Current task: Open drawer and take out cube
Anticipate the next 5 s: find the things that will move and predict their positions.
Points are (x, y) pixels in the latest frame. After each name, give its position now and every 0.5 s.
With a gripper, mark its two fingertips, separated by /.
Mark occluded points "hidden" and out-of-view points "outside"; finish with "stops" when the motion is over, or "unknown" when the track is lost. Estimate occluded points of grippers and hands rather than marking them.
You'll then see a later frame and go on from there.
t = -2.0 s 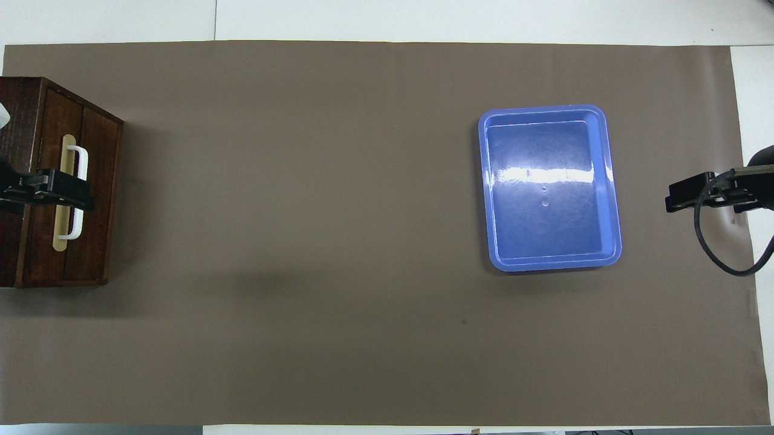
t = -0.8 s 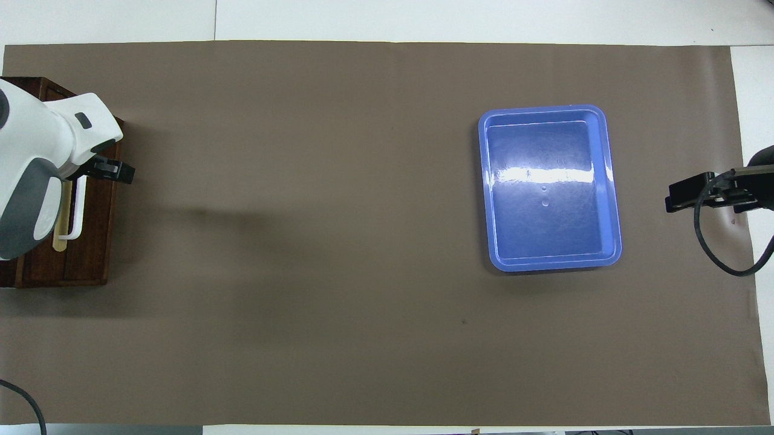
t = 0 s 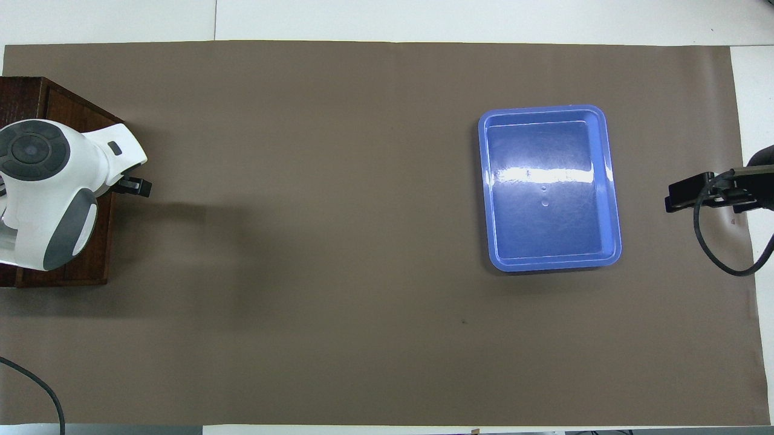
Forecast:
wooden drawer with white handle: (17, 187) (77, 187) (88, 187) stops
yellow cube: hidden hidden hidden (111, 196) (111, 196) (111, 196) (111, 196) (111, 196) (99, 185) (126, 171) (224, 187)
robot's left gripper: (135, 188)/(83, 176) (205, 181)/(155, 175) (221, 183)/(171, 179) (208, 162)/(152, 167) (96, 140)/(46, 176) (69, 154)/(54, 206) (86, 168)/(88, 218) (95, 172)/(101, 220) (95, 177)/(98, 205) (79, 152)/(81, 185) (232, 183)/(237, 215)
robot's right gripper: (735, 204)/(671, 204) (735, 204)/(671, 204) (735, 204)/(671, 204) (736, 204)/(671, 204) (739, 213)/(675, 215) (736, 209)/(675, 222) (706, 201)/(663, 236) (621, 197)/(601, 248) (539, 227)/(538, 284) (474, 237)/(487, 292) (431, 225)/(443, 278)

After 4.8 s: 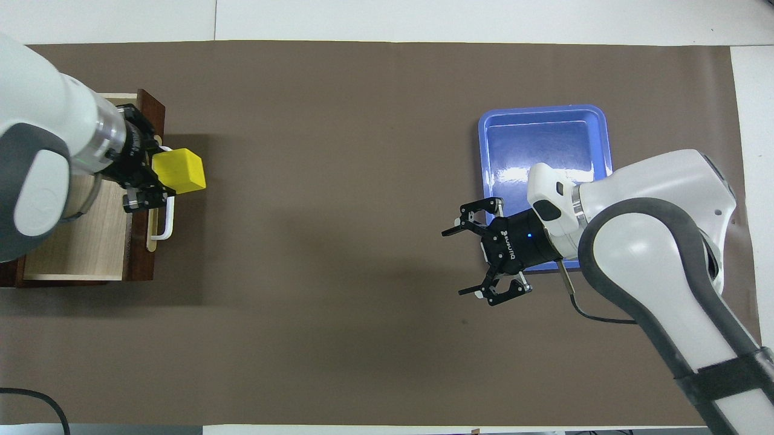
yellow cube: (179, 172) (270, 202) (329, 226) (337, 235) (337, 238) (337, 239) (337, 239) (338, 239) (345, 233) (432, 199) (514, 191)
robot's left gripper: (150, 156)/(154, 188) (271, 198)/(277, 229) (314, 216)/(322, 246) (321, 225)/(328, 255) (322, 227)/(329, 257) (322, 228)/(329, 258) (322, 228)/(329, 258) (317, 219)/(326, 262) (253, 189)/(261, 243) (209, 186)/(215, 236) (145, 175)/(149, 223)
robot's right gripper: (446, 237)/(462, 290) (407, 226)/(417, 279) (369, 232)/(373, 284) (349, 218)/(354, 270) (342, 214)/(347, 266) (337, 225)/(341, 257) (337, 225)/(341, 257) (337, 224)/(340, 256) (341, 219)/(344, 251) (428, 182)/(428, 213) (515, 179)/(512, 206)

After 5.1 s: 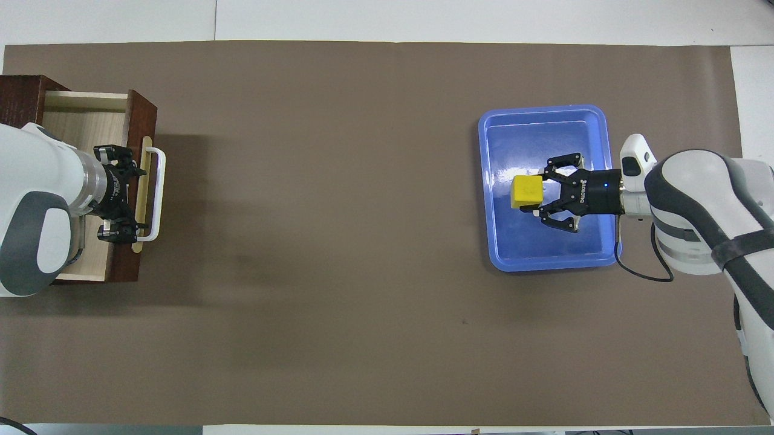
wooden drawer with white handle: (85, 187) (38, 187) (21, 187) stops
yellow cube: (527, 191) (534, 196) (528, 205) stops
robot's left gripper: (139, 174)/(143, 223) (79, 174)/(82, 223) (46, 168)/(48, 219) (56, 149)/(30, 201) (84, 181)/(28, 214) (105, 202)/(42, 218) (101, 197)/(38, 206) stops
robot's right gripper: (524, 180)/(521, 207) (531, 185)/(528, 210) (524, 194)/(524, 219) (522, 196)/(522, 222) (526, 189)/(526, 231) (524, 188)/(525, 230) (525, 168)/(525, 213) (553, 152)/(548, 201) (601, 132)/(581, 178) (659, 160)/(616, 195) (712, 201)/(655, 218)

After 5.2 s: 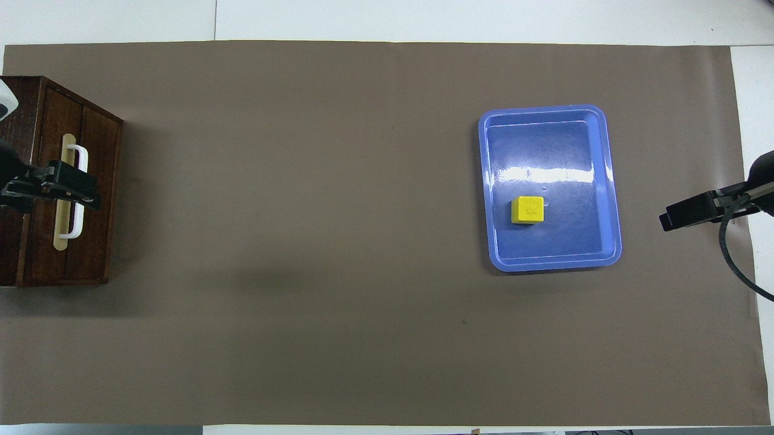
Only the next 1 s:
robot's right gripper: (728, 209)/(667, 221) (748, 201)/(679, 210) (750, 200)/(682, 209)

